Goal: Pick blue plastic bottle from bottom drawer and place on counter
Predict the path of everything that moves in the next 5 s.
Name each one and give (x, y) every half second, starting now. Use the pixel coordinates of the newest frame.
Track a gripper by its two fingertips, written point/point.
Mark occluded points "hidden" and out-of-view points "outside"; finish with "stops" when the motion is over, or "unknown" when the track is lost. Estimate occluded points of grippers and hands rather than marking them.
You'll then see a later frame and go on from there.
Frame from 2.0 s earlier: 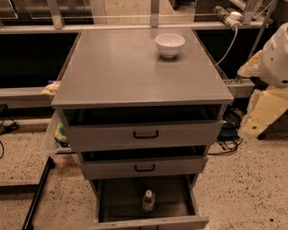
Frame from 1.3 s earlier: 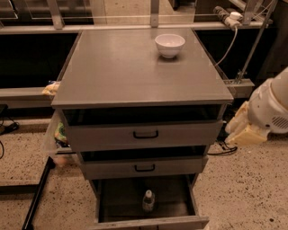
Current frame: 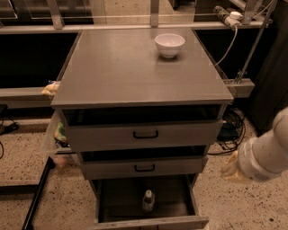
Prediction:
robot gripper with yellow fingers: (222, 177)/(221, 171) (215, 187)/(214, 182) (212, 191)/(211, 186) (202, 193)/(201, 188) (188, 194)/(188, 190) (175, 196)/(175, 192) (169, 199)/(169, 195) (168, 201)/(168, 197) (165, 203)/(165, 197) (161, 209)/(162, 192) (161, 220)/(162, 180)

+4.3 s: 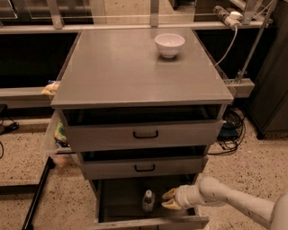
clear plastic bottle with white cap: (148, 201) (148, 201) (148, 201) (148, 201) (148, 201) (148, 201) (148, 200) (148, 199) (145, 195) (142, 191) (141, 186)
robot gripper with yellow fingers: (162, 204)/(162, 197) (160, 217)/(161, 184) (158, 219)/(159, 179) (154, 219)/(155, 178) (151, 219)/(151, 179) (148, 212)/(149, 184) (147, 207)/(148, 189) (146, 206)/(147, 188) (143, 201)/(144, 182) (139, 196)/(140, 176) (138, 191)/(139, 171)

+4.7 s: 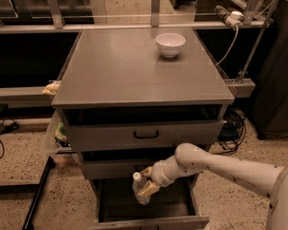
clear plastic bottle with white cap: (141, 189) (142, 184) (142, 179) (144, 174) (145, 169) (147, 162) (151, 139) (153, 107) (154, 83) (151, 69) (140, 61)
robot gripper with yellow fingers: (138, 195)/(139, 174) (138, 189)/(139, 169) (139, 184)/(139, 164) (140, 180)/(141, 158) (140, 176)/(142, 153) (142, 170)/(143, 145) (145, 145)/(146, 122) (147, 111)/(149, 90) (148, 87)/(149, 67) (145, 73)/(146, 54) (133, 65)/(135, 47)

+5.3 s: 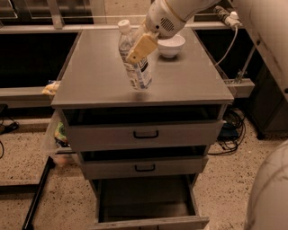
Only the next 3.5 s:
clear plastic bottle with white cap: (135, 56) (135, 54) (138, 56) (141, 59) (142, 62) stops
robot gripper with yellow fingers: (128, 60)/(130, 43) (128, 57)/(131, 41) (132, 57)/(135, 41) (134, 61)/(137, 45) (136, 64)/(139, 49) (137, 64)/(139, 49) (137, 64)/(139, 49) (136, 71)/(141, 45)

